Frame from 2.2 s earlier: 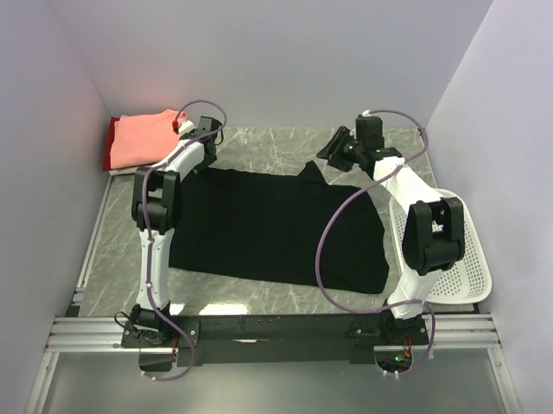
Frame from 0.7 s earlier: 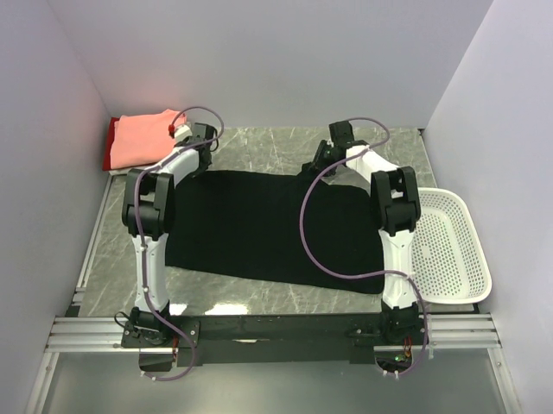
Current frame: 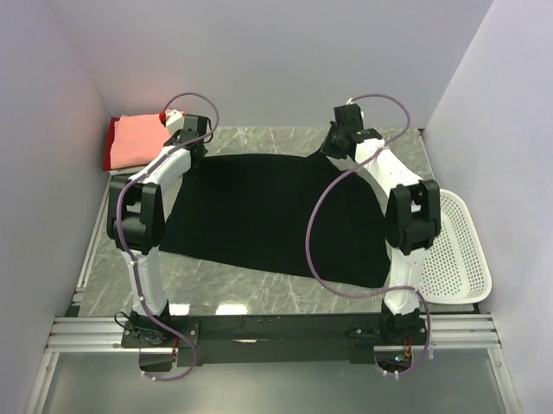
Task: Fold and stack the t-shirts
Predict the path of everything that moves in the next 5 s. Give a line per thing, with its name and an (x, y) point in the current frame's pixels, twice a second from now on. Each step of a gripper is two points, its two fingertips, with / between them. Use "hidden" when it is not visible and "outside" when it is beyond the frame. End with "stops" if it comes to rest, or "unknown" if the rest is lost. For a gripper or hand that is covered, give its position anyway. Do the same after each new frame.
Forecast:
black t-shirt: (276, 216) (274, 227) (272, 235) stops
robot's left gripper: (191, 156)/(191, 156) (185, 174)/(185, 174) (176, 193)/(176, 193) (177, 193)/(177, 193) (178, 192)/(178, 192) (176, 195)/(176, 195) (177, 195)/(177, 195) (177, 196)/(177, 196) (174, 197)/(174, 197) (160, 220)/(165, 211) (165, 198)/(167, 194)
robot's right gripper: (324, 153)/(324, 153) (324, 197)/(324, 197) (316, 207)/(329, 211) (330, 175)/(343, 181) (336, 207)/(343, 210) (345, 226)/(346, 226) (333, 222)/(344, 227) (342, 218)/(342, 218) (348, 224)/(348, 224) (342, 241)/(346, 243) (336, 232)/(342, 235)

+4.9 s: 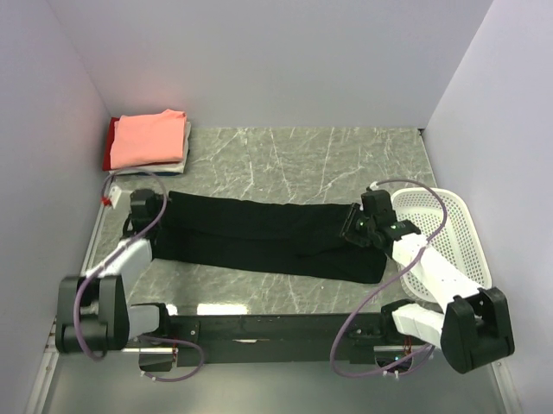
black t-shirt: (270, 237) (266, 239) (262, 240) stops
robot's left gripper: (163, 200)/(165, 195) (184, 213)/(184, 213) (162, 236)/(163, 234) (174, 209)/(180, 200) (260, 229)/(270, 227) (285, 241)/(295, 241) (288, 244)/(290, 244) (287, 237)/(287, 237) (283, 232)/(283, 232) (282, 235)/(287, 235) (275, 232)/(278, 232)
robot's right gripper: (336, 233)/(343, 236) (331, 225)/(338, 228) (328, 237)/(335, 241) (322, 246)/(330, 249) (330, 230)/(338, 234) (329, 234)/(337, 238) (327, 247)/(332, 248) (336, 245)/(336, 245) (338, 247)/(338, 247) (334, 263)/(343, 267) (333, 251)/(340, 254)

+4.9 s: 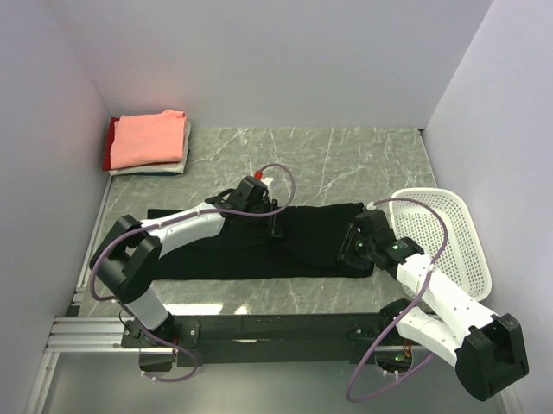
black t-shirt: (258, 241) (258, 241) (258, 241) (258, 242) (258, 239) (258, 229) (258, 228) (262, 228) (273, 238) (275, 238) (270, 228)
robot's left gripper: (276, 234)/(282, 234) (285, 236)/(285, 236) (279, 253)/(280, 253) (280, 219)/(300, 225) (248, 243)/(268, 246) (241, 229)/(261, 229) (233, 235)/(245, 234) (240, 252)/(245, 253) (276, 264)/(281, 265) (278, 261)/(289, 263) (269, 209)/(281, 207)
robot's right gripper: (334, 256)/(343, 260) (330, 260)/(334, 261) (333, 268)/(337, 270) (339, 230)/(349, 236) (327, 242)/(336, 248) (324, 202)/(333, 208) (317, 163)/(324, 169) (329, 153)/(340, 159) (336, 194)/(348, 201) (333, 200)/(345, 207) (319, 176)/(330, 182)

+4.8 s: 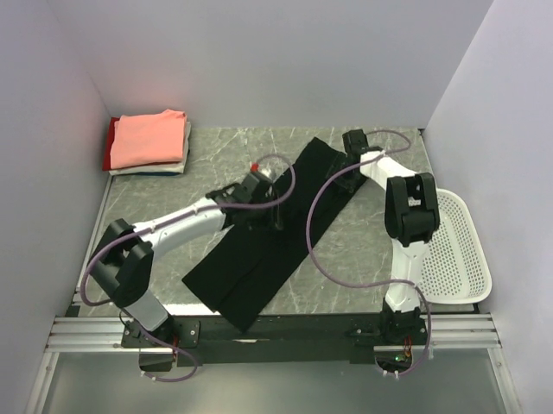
black t-shirt: (273, 232) (264, 221) (264, 221) (261, 220) (255, 217) (251, 216) (251, 216) (252, 216) (264, 218) stops
robot's left gripper: (271, 227)/(283, 227) (261, 181)/(276, 179) (264, 160)/(278, 159) (255, 162)/(267, 161) (227, 163)/(242, 156) (216, 174)/(232, 165) (208, 227)/(222, 218) (207, 232)/(221, 224) (228, 255)/(242, 249) (223, 295)/(233, 290) (226, 308)/(234, 304)
robot's right gripper: (326, 185)/(337, 192) (294, 163)/(309, 169) (309, 148)/(324, 154) (310, 176)/(325, 182) (307, 190)/(322, 194) (295, 252)/(308, 253) (282, 297)/(294, 298) (282, 299)/(282, 299) (308, 291)/(308, 291) (308, 300)/(308, 300) (308, 300)/(308, 300)

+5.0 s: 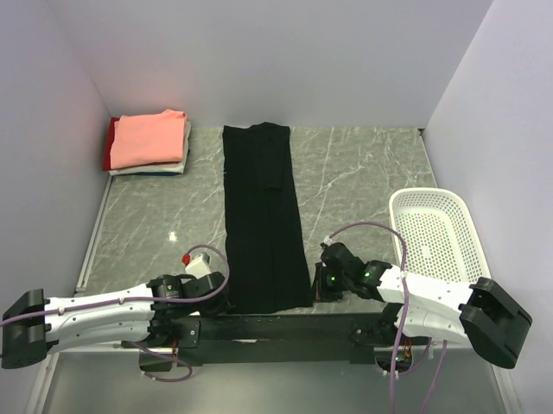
black t-shirt: (264, 220) (264, 223) (267, 228) (267, 210) (267, 200) (266, 193) stops
robot's left gripper: (226, 308)/(234, 304) (231, 307)/(231, 307) (230, 299)/(230, 299) (237, 257)/(237, 257) (238, 220)/(238, 220) (240, 195)/(240, 195) (239, 191)/(239, 191) (238, 189)/(238, 189) (229, 184)/(239, 175) (248, 217)/(248, 217) (241, 233)/(241, 233)
robot's right gripper: (308, 300)/(308, 300) (306, 305)/(306, 305) (304, 309)/(304, 309) (304, 263)/(304, 263) (297, 219)/(297, 219) (297, 199)/(297, 199) (301, 196)/(301, 196) (301, 193)/(301, 193) (299, 187)/(311, 193) (269, 186)/(277, 187) (269, 187)/(279, 189)

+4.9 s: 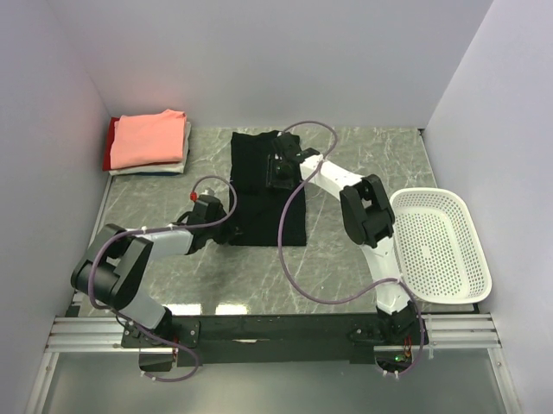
robot's left gripper: (242, 232)/(242, 232) (240, 236)/(240, 236) (239, 236)/(239, 236) (240, 236)/(240, 236) (240, 236)/(240, 236) (239, 236)/(239, 236) (239, 236)/(239, 236) (237, 241)/(237, 241) (227, 226)/(231, 224) (229, 241)/(229, 241) (224, 244)/(229, 240)
robot's right gripper: (267, 189)/(276, 190) (277, 189)/(288, 190) (256, 187)/(268, 186) (263, 191)/(263, 191) (258, 187)/(263, 186) (268, 183)/(279, 182) (267, 184)/(273, 185) (276, 189)/(283, 191) (289, 186)/(299, 189) (298, 239)/(306, 242) (298, 241)/(306, 244)

